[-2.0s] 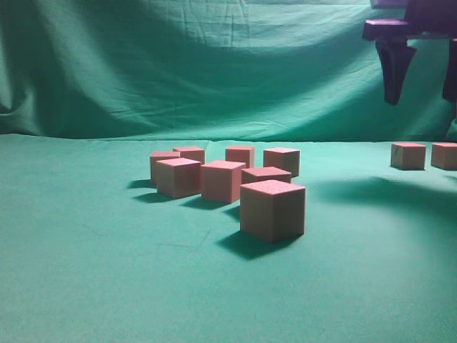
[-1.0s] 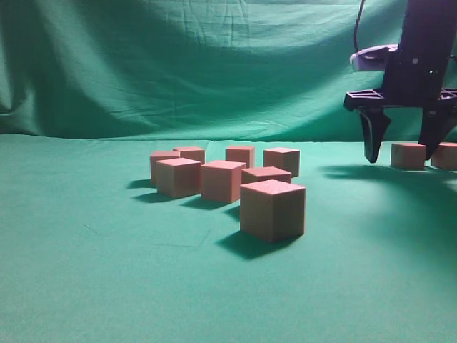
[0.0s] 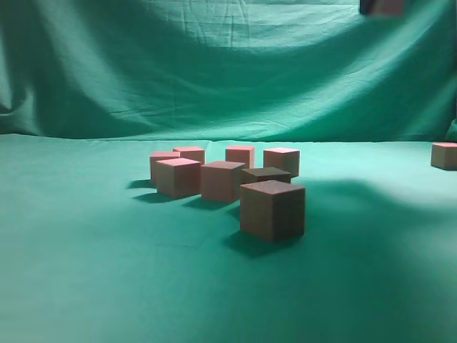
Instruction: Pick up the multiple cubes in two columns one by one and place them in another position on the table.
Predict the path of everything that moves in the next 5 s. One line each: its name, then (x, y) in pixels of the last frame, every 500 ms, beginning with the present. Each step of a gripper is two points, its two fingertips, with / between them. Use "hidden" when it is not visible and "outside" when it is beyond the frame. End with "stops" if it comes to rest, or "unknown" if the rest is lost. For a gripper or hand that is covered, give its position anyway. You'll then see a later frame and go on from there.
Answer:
pink cube with dark marks: (386, 4) hidden hidden (173, 57) (173, 137) (175, 188) (178, 205) (179, 211) (182, 214) stops
black robot gripper: (366, 14)/(400, 11) outside outside (121, 87)/(182, 75) (128, 170)/(182, 154) (135, 222)/(184, 204) (139, 237)/(186, 220) (135, 216)/(188, 200) (115, 121)/(193, 109) outside outside

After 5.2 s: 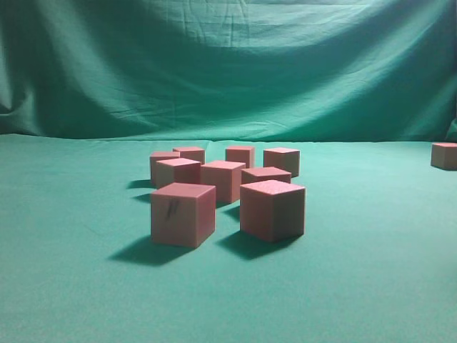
pink cube: (446, 156) (446, 156) (446, 156) (446, 156) (448, 130) hidden hidden (89, 91) (102, 148) (121, 193) (115, 203)
black robot gripper: outside (433, 100)/(456, 98) (420, 149)/(456, 147) (418, 166)/(456, 163) (430, 141)/(456, 138) outside outside (49, 117)/(111, 110) (67, 174)/(124, 162) (94, 219)/(145, 204) (80, 230)/(143, 212)

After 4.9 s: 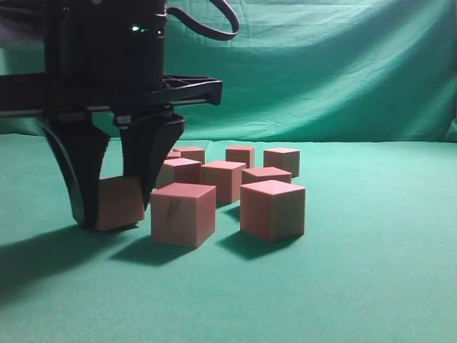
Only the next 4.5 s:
black robot gripper: (86, 228)/(139, 213) (49, 242)/(164, 206) outside outside outside outside outside outside outside outside

